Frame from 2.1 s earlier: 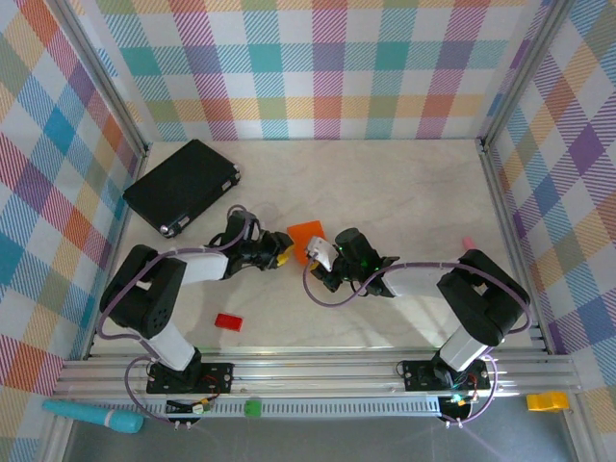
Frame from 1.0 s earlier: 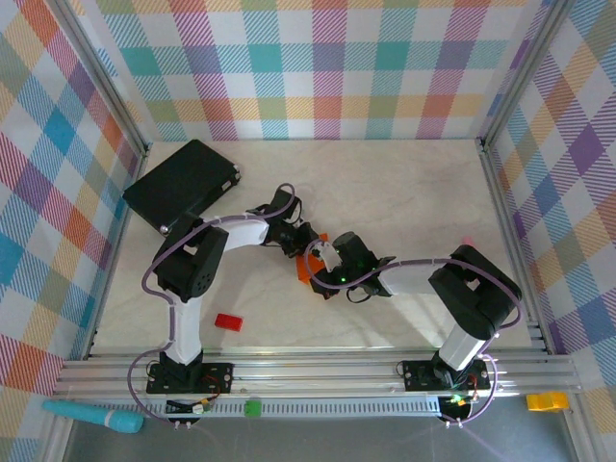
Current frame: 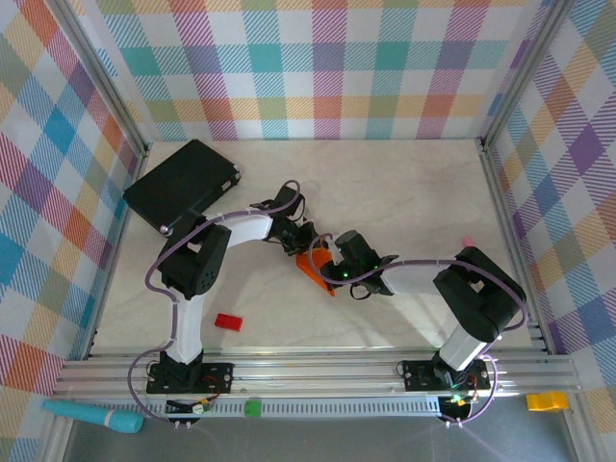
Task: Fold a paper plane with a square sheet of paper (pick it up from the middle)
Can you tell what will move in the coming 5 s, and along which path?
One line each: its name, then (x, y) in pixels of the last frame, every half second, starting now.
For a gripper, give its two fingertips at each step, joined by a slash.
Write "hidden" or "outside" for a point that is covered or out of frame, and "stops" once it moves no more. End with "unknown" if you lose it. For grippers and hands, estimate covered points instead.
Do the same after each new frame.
robot's left gripper: (317, 250)/(319, 249) (318, 250)/(320, 249) (318, 250)/(320, 249) (312, 247)/(315, 246) (307, 249)/(308, 249) (307, 250)/(307, 249) (307, 249)/(307, 249) (307, 250)/(307, 249) (307, 249)/(307, 249) (299, 234)/(304, 231) (304, 252)/(305, 251)

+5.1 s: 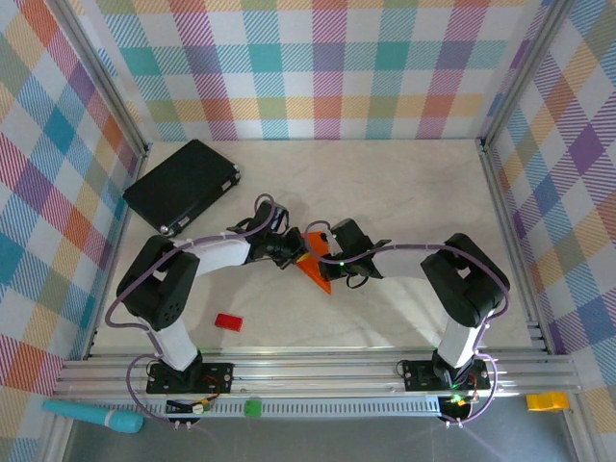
robot's left gripper: (310, 253)/(311, 252) (313, 259)/(313, 259) (310, 265)/(310, 265) stops
robot's right gripper: (321, 269)/(321, 269) (321, 269)/(321, 269) (321, 268)/(321, 268) (321, 268)/(321, 268) (320, 268)/(320, 268) (318, 269)/(322, 269) (320, 264)/(324, 264) (314, 276)/(314, 276) (314, 282)/(314, 282) (315, 282)/(315, 282) (331, 296)/(331, 296)

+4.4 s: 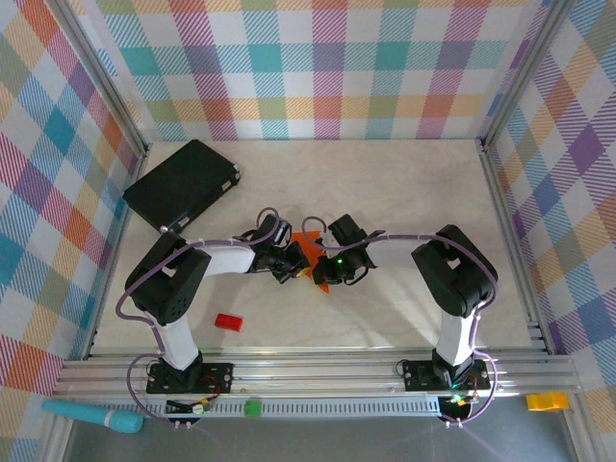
robot's left gripper: (308, 269)/(308, 269) (308, 269)/(308, 269) (309, 269)/(309, 269) (309, 268)/(309, 268) (311, 270)/(311, 270) (315, 275)/(315, 275) (311, 272)/(312, 272) (295, 256)/(297, 255) (287, 244)/(291, 242) (290, 262)/(297, 256) (295, 265)/(301, 259)
robot's right gripper: (314, 282)/(314, 282) (327, 293)/(327, 293) (323, 280)/(323, 280) (322, 283)/(322, 283) (322, 284)/(322, 284) (322, 284)/(322, 284) (323, 284)/(323, 284) (324, 284)/(324, 284) (320, 280)/(324, 280) (312, 265)/(320, 267) (317, 270)/(326, 272)

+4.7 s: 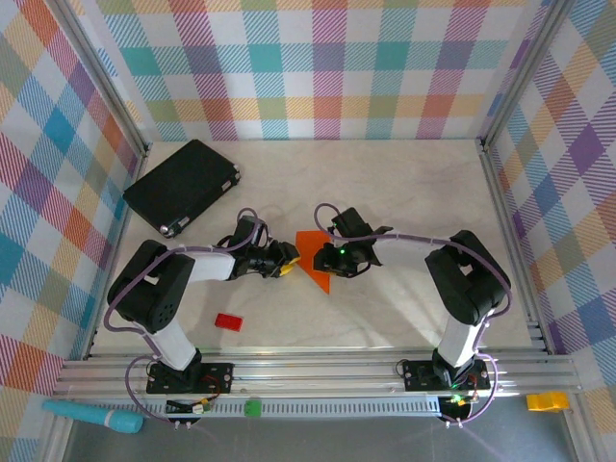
robot's left gripper: (293, 264)/(300, 258) (296, 264)/(301, 259) (295, 263)/(301, 257) (301, 261)/(305, 257) (303, 259)/(308, 255) (303, 256)/(306, 253) (304, 257)/(304, 257) (298, 248)/(298, 248) (299, 254)/(299, 254) stops
robot's right gripper: (316, 268)/(324, 270) (317, 270)/(325, 272) (318, 270)/(325, 272) (317, 270)/(325, 272) (317, 269)/(325, 272) (318, 269)/(325, 272) (315, 266)/(327, 270) (321, 248)/(336, 246) (310, 271)/(321, 266) stops

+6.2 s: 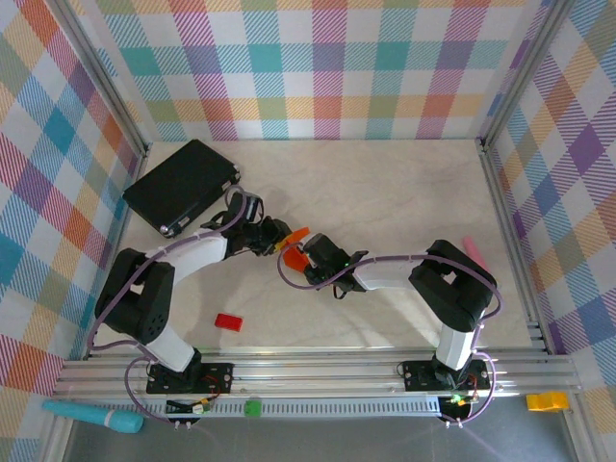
robot's left gripper: (284, 240)/(289, 234) (276, 249)/(282, 242) (284, 253)/(290, 246) (295, 262)/(302, 254) (298, 258)/(306, 249) (297, 261)/(307, 253) (296, 261)/(307, 254) (296, 260)/(308, 253) (306, 243)/(312, 239) (311, 248)/(313, 247) (312, 251)/(313, 250)

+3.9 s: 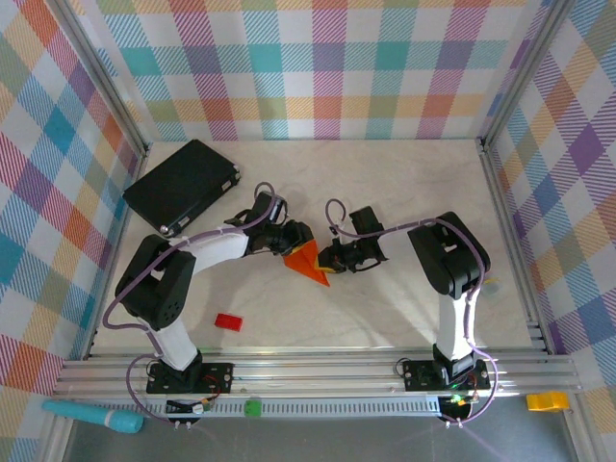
robot's left gripper: (303, 244)/(311, 239) (310, 247)/(312, 246) (312, 251)/(313, 250) (312, 249)/(313, 248) (312, 250)/(313, 249) (312, 250)/(313, 249) (311, 251)/(312, 251) (311, 251)/(312, 251) (310, 251)/(310, 250) (309, 251)/(310, 251) (317, 253)/(318, 252)

